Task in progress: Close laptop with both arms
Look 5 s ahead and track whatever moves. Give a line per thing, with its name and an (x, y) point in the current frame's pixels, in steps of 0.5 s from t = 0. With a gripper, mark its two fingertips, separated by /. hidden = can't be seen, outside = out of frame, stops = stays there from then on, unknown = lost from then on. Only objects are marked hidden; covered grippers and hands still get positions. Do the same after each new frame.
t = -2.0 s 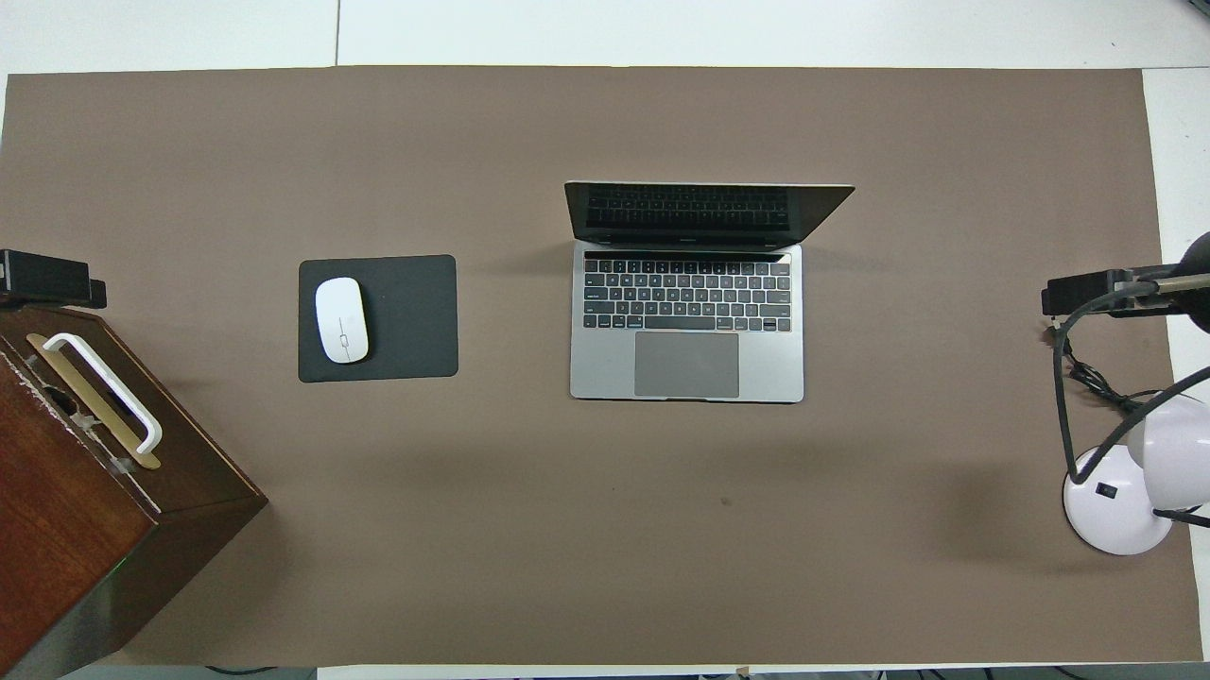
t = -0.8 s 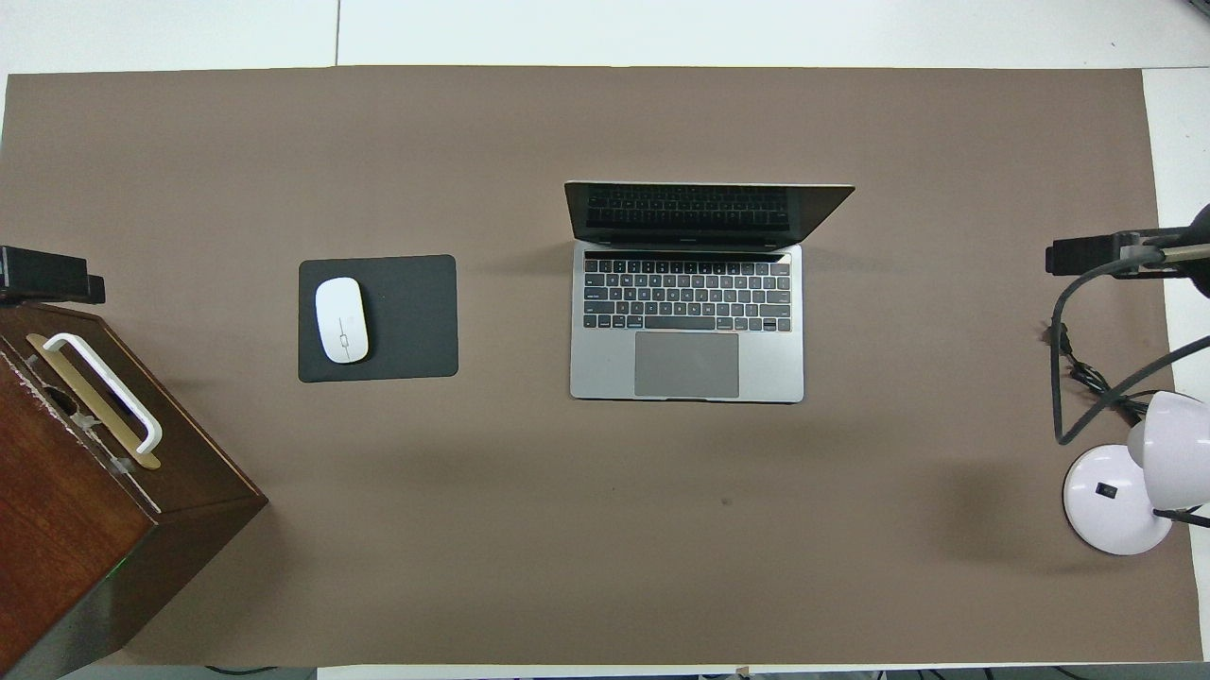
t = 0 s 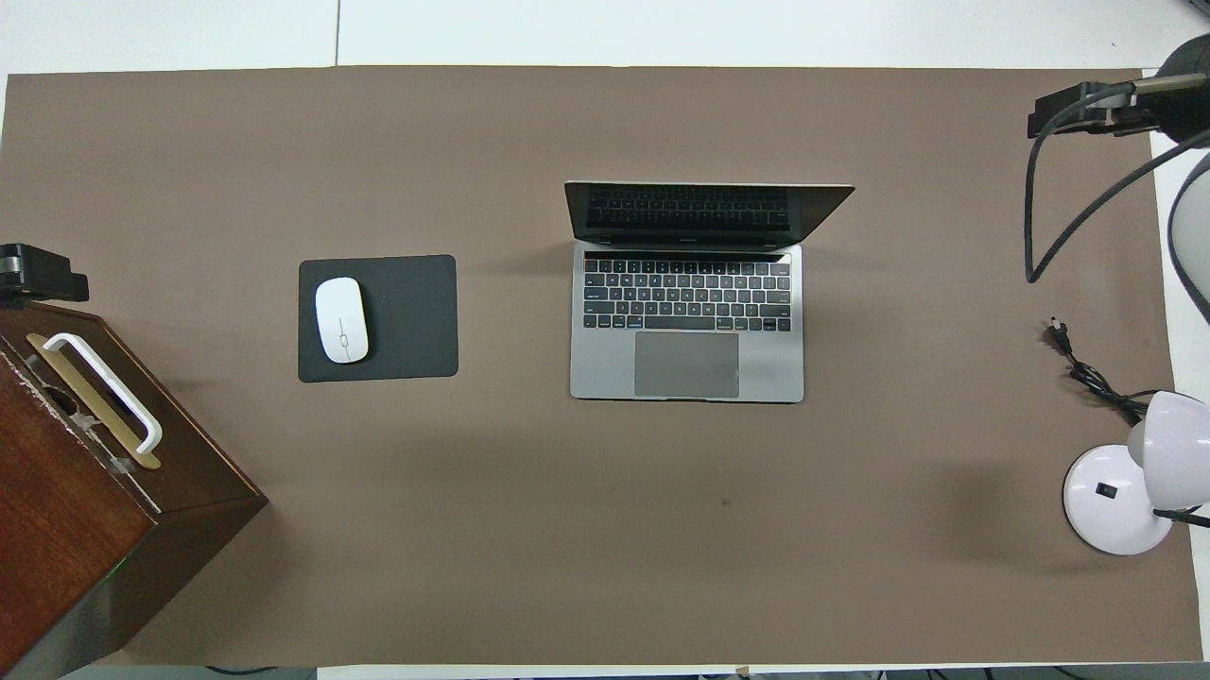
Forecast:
robot's left gripper: (73, 284)/(10, 293) (38, 264)/(37, 264) (75, 234)/(74, 234) (212, 223)/(211, 223) (342, 260)/(342, 259) (404, 286)/(403, 285) (477, 306)/(476, 306) (533, 313)/(532, 313) (561, 320)/(560, 319) (576, 329)/(576, 328) (582, 339)/(582, 339)
robot's right gripper: (1114, 123)/(1033, 124) (1025, 88)/(997, 89) (943, 60)/(942, 60) (824, 56)/(823, 57) (795, 61)/(794, 61) (788, 71)/(787, 71) (783, 76)/(783, 76) (776, 88)/(776, 88) (774, 102)/(774, 102) (781, 120)/(781, 120) (783, 127)/(782, 127)

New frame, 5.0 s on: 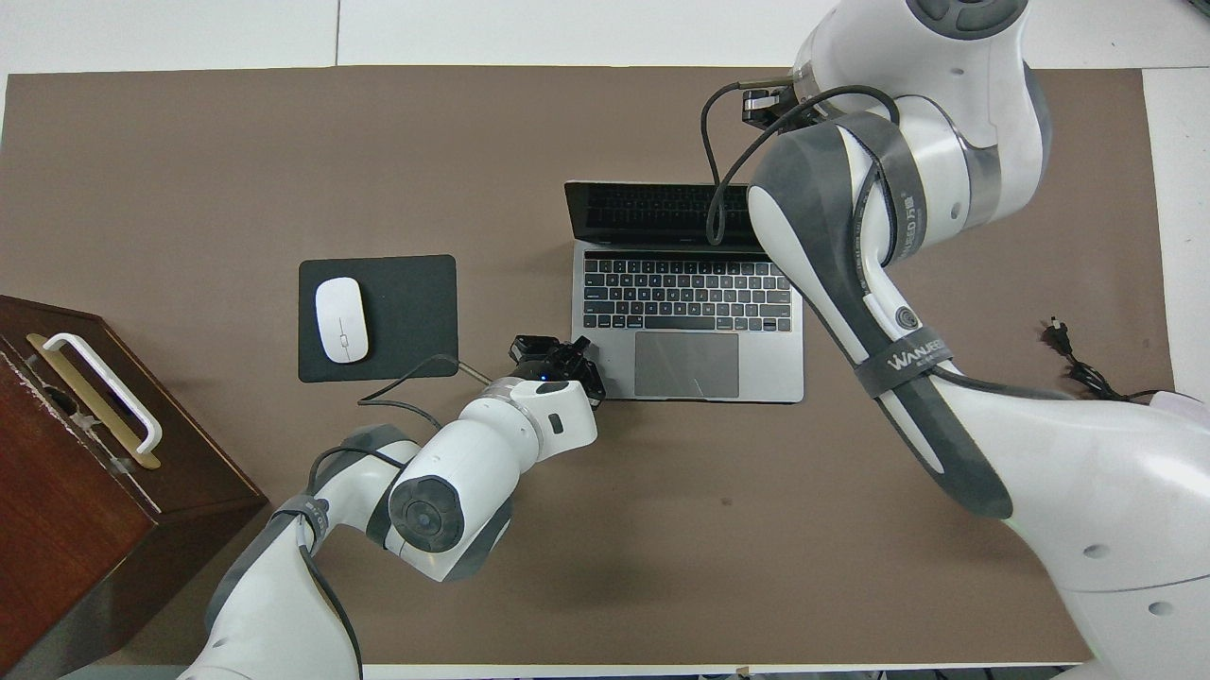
silver laptop: (696, 291) (696, 291) (696, 291) (696, 291) (693, 309) (692, 317) stops
robot's right gripper: (783, 127)/(782, 127) (784, 134)/(784, 134) (785, 148)/(784, 148) (778, 174)/(777, 174) (771, 208)/(770, 208) (763, 263)/(762, 263) (760, 301)/(760, 301) (755, 313)/(754, 313) stops

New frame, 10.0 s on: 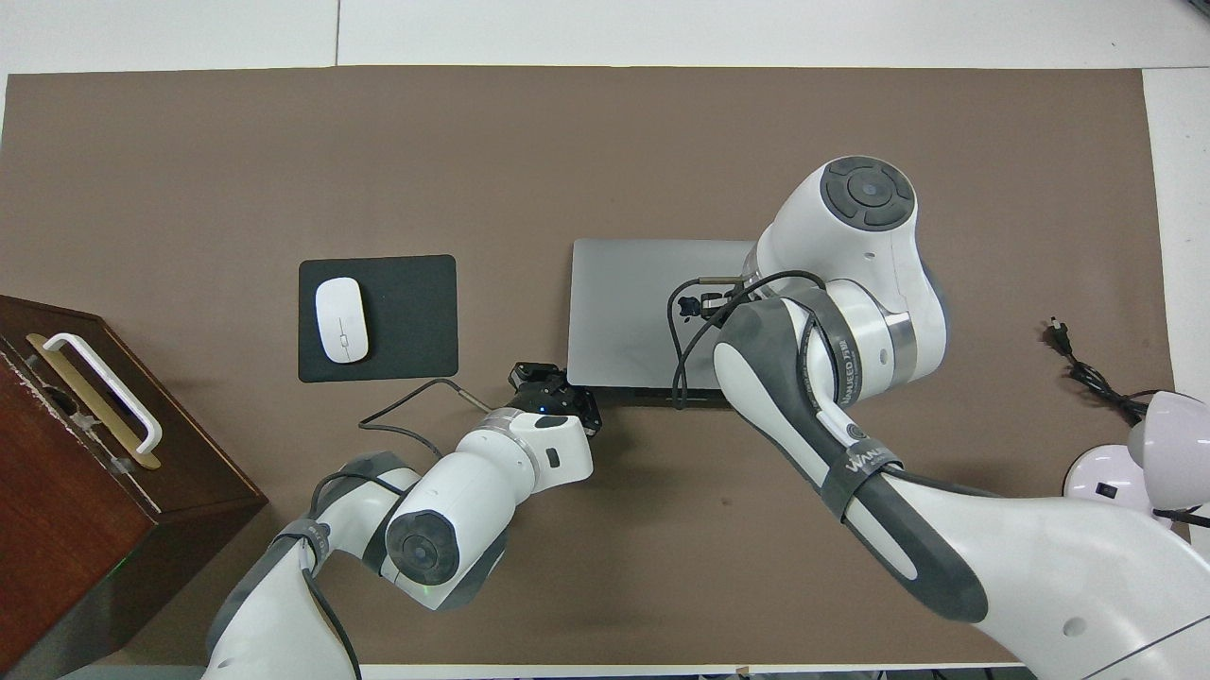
robot's left gripper: (581, 367)/(581, 367) (581, 368)/(580, 367) (581, 369)/(580, 369) (580, 369)/(580, 369) (581, 369)/(580, 369) (581, 369)/(580, 369) (580, 369)/(580, 369) (580, 369)/(580, 369) (578, 371)/(577, 371) (557, 380)/(557, 379) (524, 378)/(523, 378)
robot's right gripper: (733, 330)/(733, 330) (733, 330)/(732, 330) (732, 330)/(732, 330) (731, 331)/(731, 331) (731, 331)/(731, 331) (737, 319)/(736, 319) (760, 283)/(759, 283) (844, 226)/(792, 223) (921, 203)/(843, 207) (975, 189)/(888, 202) (1051, 204)/(949, 218)

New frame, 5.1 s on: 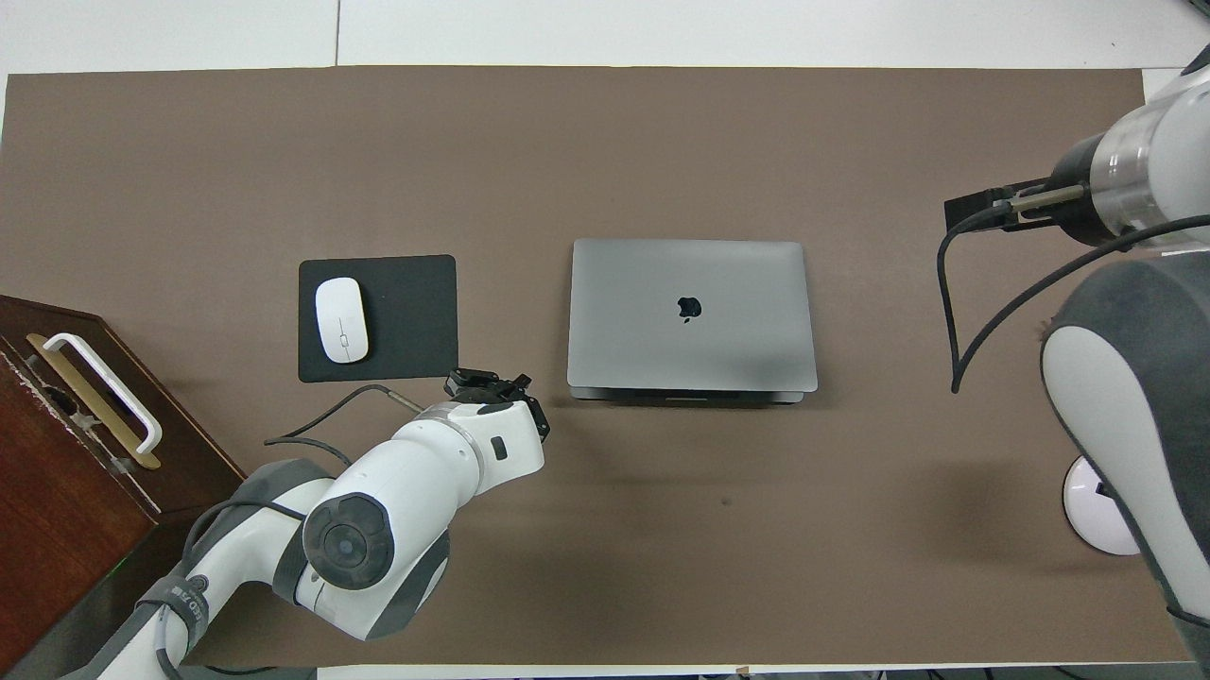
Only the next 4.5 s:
robot's left gripper: (523, 379)/(523, 378) (498, 361)/(498, 361) (435, 337)/(434, 337) (392, 324)/(391, 323) (308, 301)/(307, 301) (173, 283)/(162, 278) (143, 294)/(49, 264) (114, 262)/(9, 276) (67, 283)/outside (81, 308)/outside
robot's right gripper: (1061, 205)/(958, 219) (1137, 215)/(1023, 223) (1155, 217)/(1042, 221) (1152, 223)/(1039, 228) (1143, 225)/(1031, 228) (1120, 263)/(1014, 263) (1129, 295)/(1020, 296) (1138, 294)/(1029, 295) stops

